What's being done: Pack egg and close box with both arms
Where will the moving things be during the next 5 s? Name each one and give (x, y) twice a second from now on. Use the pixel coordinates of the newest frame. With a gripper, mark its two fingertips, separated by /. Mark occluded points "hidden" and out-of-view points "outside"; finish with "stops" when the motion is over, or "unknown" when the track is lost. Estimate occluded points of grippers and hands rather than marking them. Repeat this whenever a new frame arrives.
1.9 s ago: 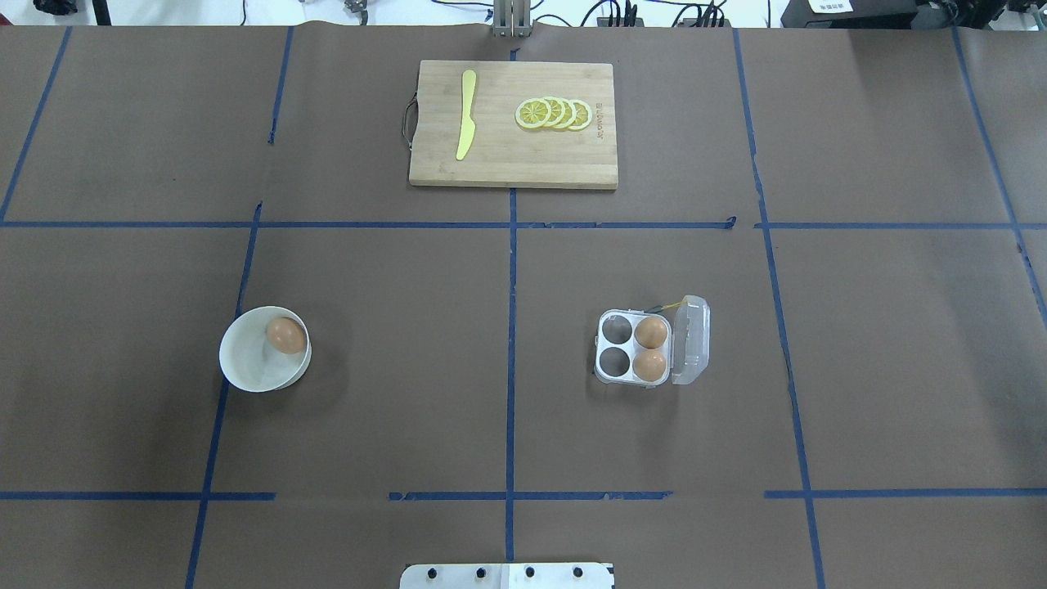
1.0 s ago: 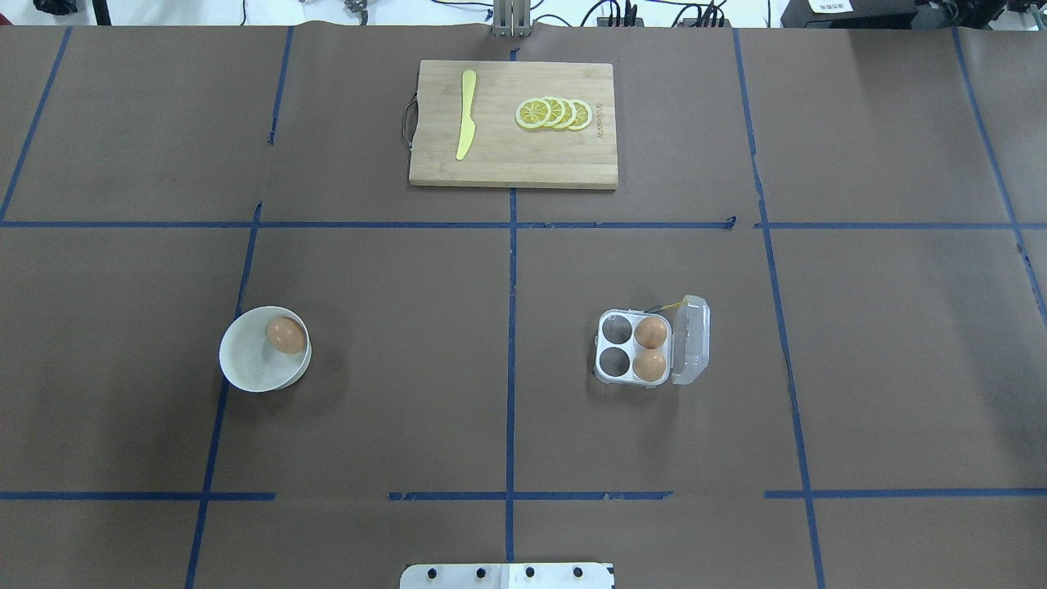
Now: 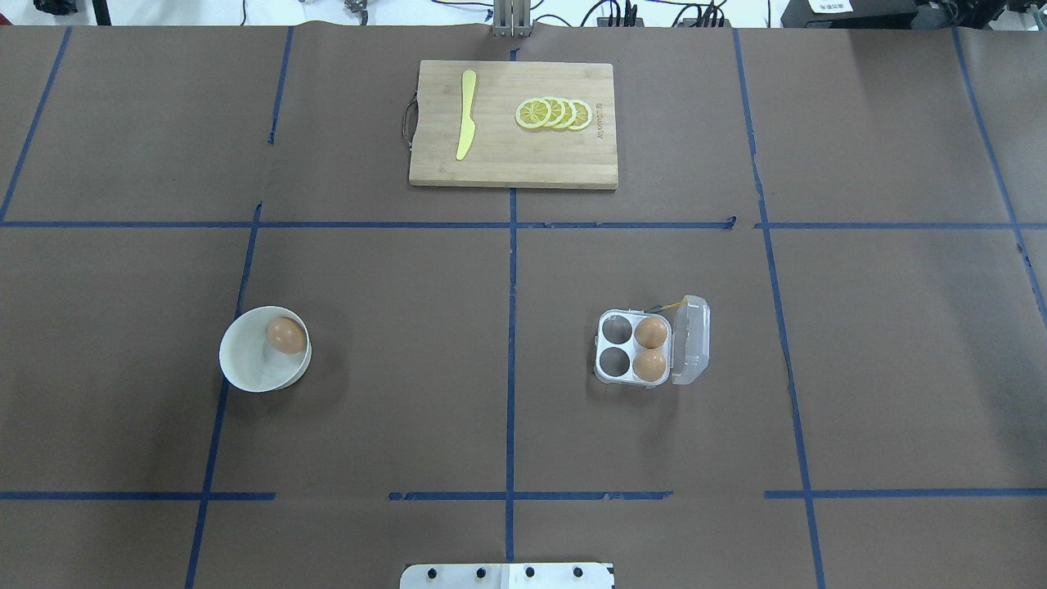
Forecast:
robot's left gripper: outside outside outside outside outside outside/(23, 225) (151, 260)/(204, 256) (245, 329)/(304, 314) (256, 351)/(312, 334) (253, 350)/(299, 336) (251, 349)/(294, 335)

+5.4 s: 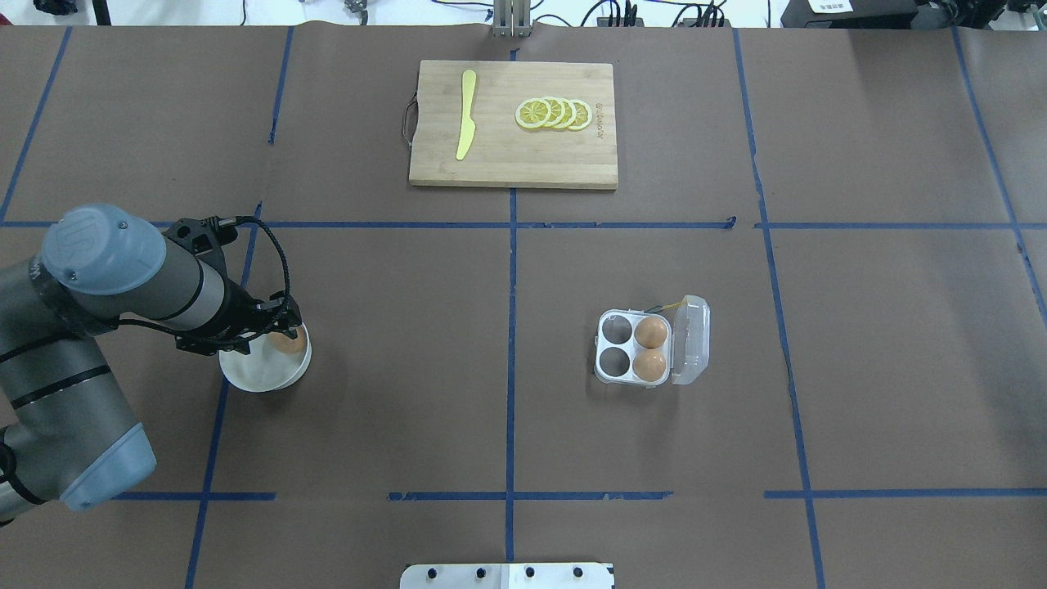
robot's left gripper: (249, 347)/(293, 333) (249, 348)/(291, 334) (251, 346)/(293, 333) (253, 347)/(295, 334) (254, 348)/(295, 335) (254, 349)/(295, 336) (255, 346)/(292, 335) (256, 343)/(287, 334) (257, 341)/(288, 332) (260, 339)/(292, 329) (266, 335)/(299, 325)

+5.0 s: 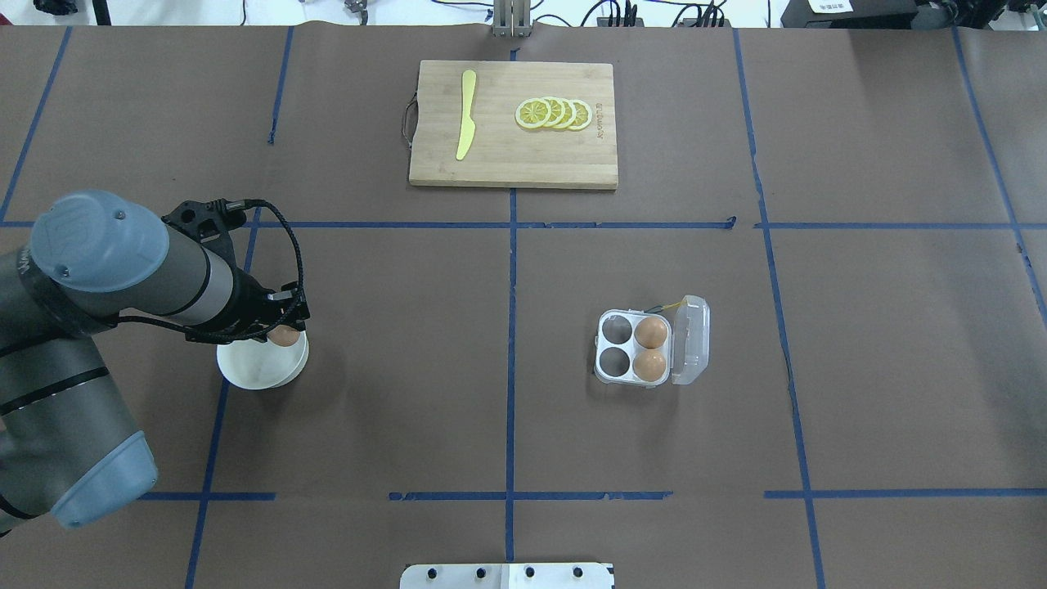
brown egg: (283, 330) (390, 332) (543, 349) hidden hidden hidden hidden (613, 362) stops
robot's left gripper: (269, 334)/(302, 324) (374, 337)/(407, 328) (530, 354)/(562, 345) (609, 367)/(642, 358) (615, 369)/(648, 360) (612, 368)/(647, 359) (608, 367)/(650, 356) (575, 348)/(617, 338) (445, 293)/(486, 291) (332, 220)/(371, 224) (282, 184)/(321, 191)
robot's right gripper: outside outside outside outside outside outside outside outside (967, 237)/(1018, 242) (806, 279)/(856, 291) (655, 309)/(708, 324)

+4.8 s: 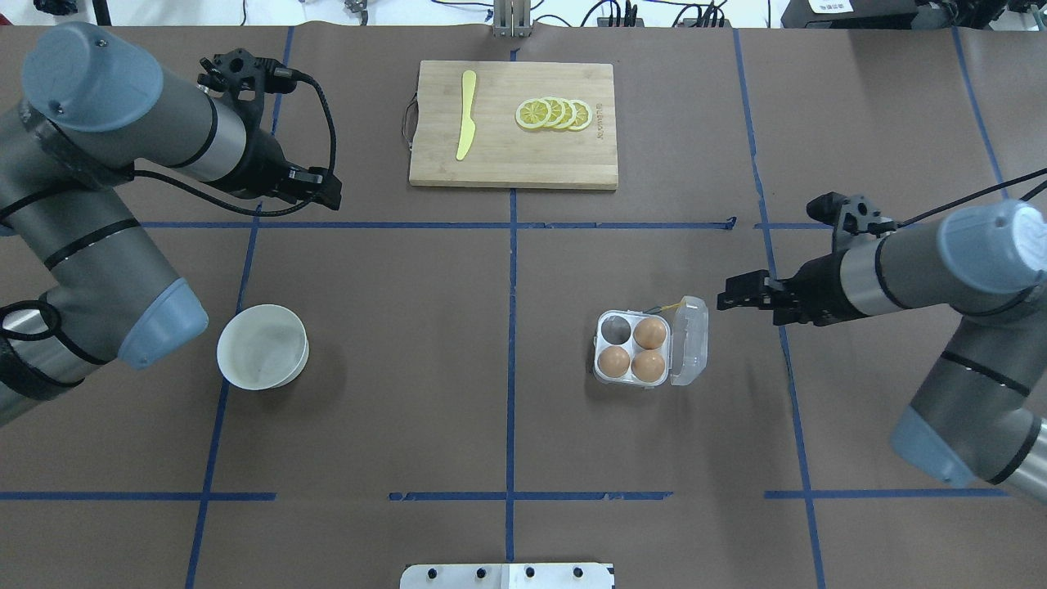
robot's left gripper: (299, 198)/(338, 204) (267, 175)/(306, 181) (141, 148)/(180, 161) outside outside outside outside outside outside outside outside
robot's right gripper: (719, 303)/(770, 317) (614, 298)/(671, 315) (663, 260)/(724, 284) (846, 222)/(907, 243) outside outside outside outside stops

